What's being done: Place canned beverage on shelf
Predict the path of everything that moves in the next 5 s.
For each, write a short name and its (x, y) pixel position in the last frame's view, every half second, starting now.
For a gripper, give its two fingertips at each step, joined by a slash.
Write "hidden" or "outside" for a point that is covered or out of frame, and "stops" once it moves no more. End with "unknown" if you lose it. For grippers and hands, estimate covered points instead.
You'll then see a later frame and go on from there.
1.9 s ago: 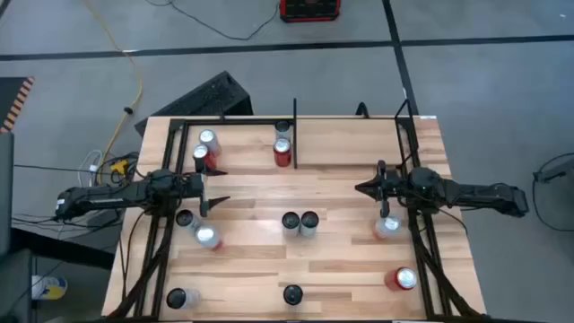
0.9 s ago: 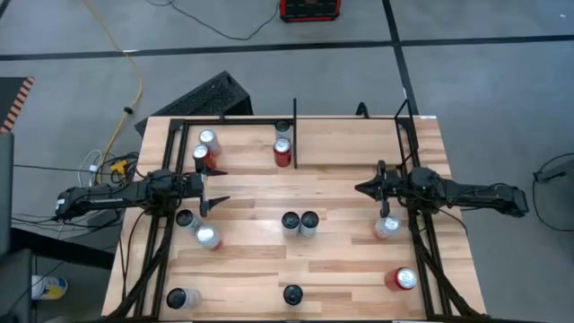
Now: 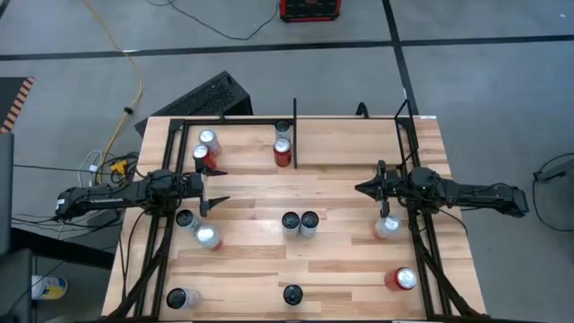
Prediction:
robot's left gripper: (228, 173)/(231, 195) (228, 176)/(231, 192) (229, 177)/(228, 195) (232, 169)/(231, 191) (249, 169)/(249, 191) (263, 178)/(260, 201) stops
robot's right gripper: (355, 189)/(355, 187) (355, 189)/(355, 187) (355, 187)/(355, 185) (355, 181)/(354, 179) (328, 213)/(328, 211) (310, 232)/(309, 229) (309, 229)/(308, 211) (308, 233)/(305, 209) (304, 234)/(302, 210) (308, 232)/(306, 210) (310, 228)/(308, 210)

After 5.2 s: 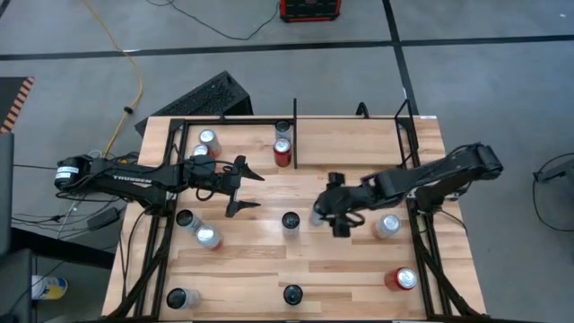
slim silver can with black lid: (318, 214) (351, 166) (372, 140) (376, 142) (374, 138) hidden hidden hidden hidden hidden hidden
robot's right gripper: (320, 216)/(320, 198) (350, 164)/(357, 148) (369, 135)/(379, 123) (371, 134)/(382, 124) (370, 133)/(382, 121) (369, 118)/(382, 107) (362, 135)/(373, 126) (364, 143)/(364, 143) (368, 139)/(368, 139) (374, 134)/(374, 134) (378, 130)/(378, 130)

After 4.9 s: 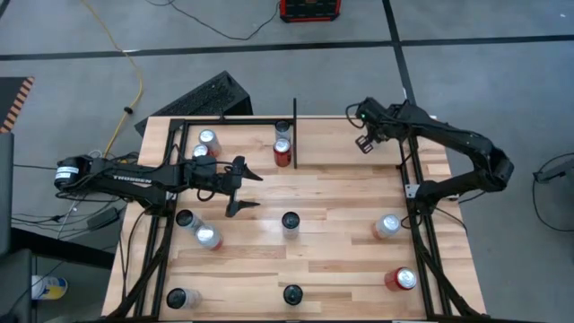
robot's right gripper: (377, 131)/(378, 130) (380, 126)/(380, 125) (379, 134)/(379, 134) (387, 133)/(387, 133) (389, 127)/(389, 127) (387, 126)/(387, 126) (384, 130)/(384, 130) (384, 127)/(385, 127) (385, 126)/(385, 126) (378, 132)/(378, 132) (341, 161)/(341, 161)

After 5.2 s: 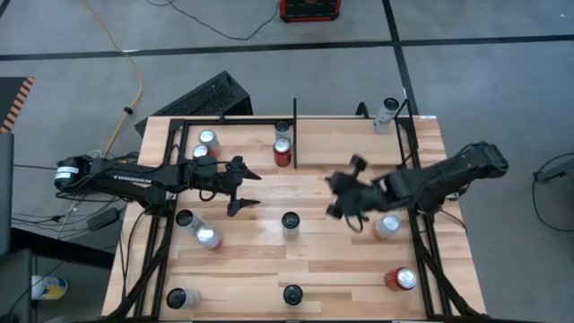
slim silver and pink can with black lid: (183, 299) (183, 299) (183, 299) (183, 299) (183, 299) (183, 299) (183, 299) (183, 299) (184, 298) (184, 296) (192, 282)
robot's left gripper: (262, 178)/(261, 199) (252, 188)/(250, 211) (223, 250)/(209, 276) (195, 280)/(180, 309) (191, 287)/(177, 316) (195, 286)/(182, 314) (193, 286)/(182, 314) (192, 285)/(183, 312) (193, 280)/(185, 306) (192, 283)/(186, 302) (196, 275)/(190, 292)
robot's right gripper: (323, 181)/(324, 181) (297, 218)/(297, 217) (302, 201)/(302, 200) (301, 201)/(301, 200) stops

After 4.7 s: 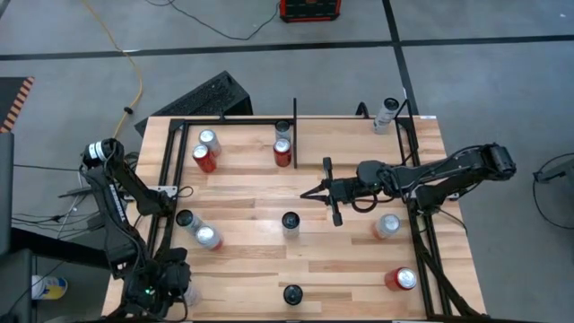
slim silver and pink can with black lid: (184, 295) (197, 273) (255, 209) (300, 168) (299, 179) (308, 180) stops
robot's left gripper: (191, 284)/(186, 301) (207, 263)/(200, 280) (258, 193)/(252, 211) (304, 157)/(299, 170) (306, 171)/(302, 183) (314, 174)/(309, 188) (314, 176)/(309, 190) (309, 169)/(305, 184) (282, 142)/(280, 160) (235, 146)/(235, 166) (219, 151)/(222, 170)
robot's right gripper: (300, 197)/(300, 196) (303, 196)/(303, 195) (321, 182)/(321, 182) (334, 170)/(334, 169) (336, 175)/(336, 175) (336, 177)/(336, 177) (336, 177)/(336, 177) (336, 177)/(336, 177) (336, 177)/(336, 176) (328, 173)/(328, 172) (315, 168)/(315, 167)

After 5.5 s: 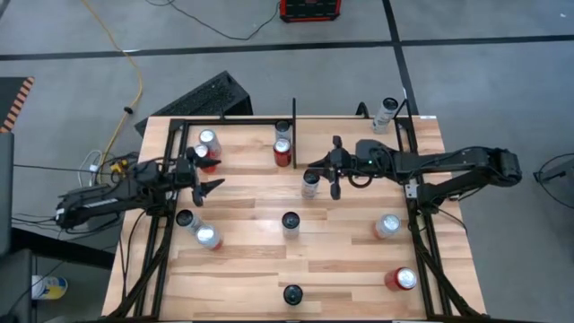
slim silver and pink can with black lid: (310, 183) (310, 183) (310, 183) (310, 183) (310, 183) (310, 183) (310, 183) (314, 178) (335, 161) (349, 148) (350, 144)
robot's left gripper: (221, 161)/(224, 178) (225, 168)/(228, 183) (225, 169)/(228, 184) stops
robot's right gripper: (307, 170)/(308, 166) (306, 177)/(309, 164) (308, 183)/(310, 169) (308, 180)/(311, 163) (308, 182)/(311, 163) (307, 184)/(312, 166) (303, 183)/(310, 166) (305, 181)/(310, 167) (329, 157)/(333, 143) (345, 139)/(351, 126) (343, 140)/(351, 124)

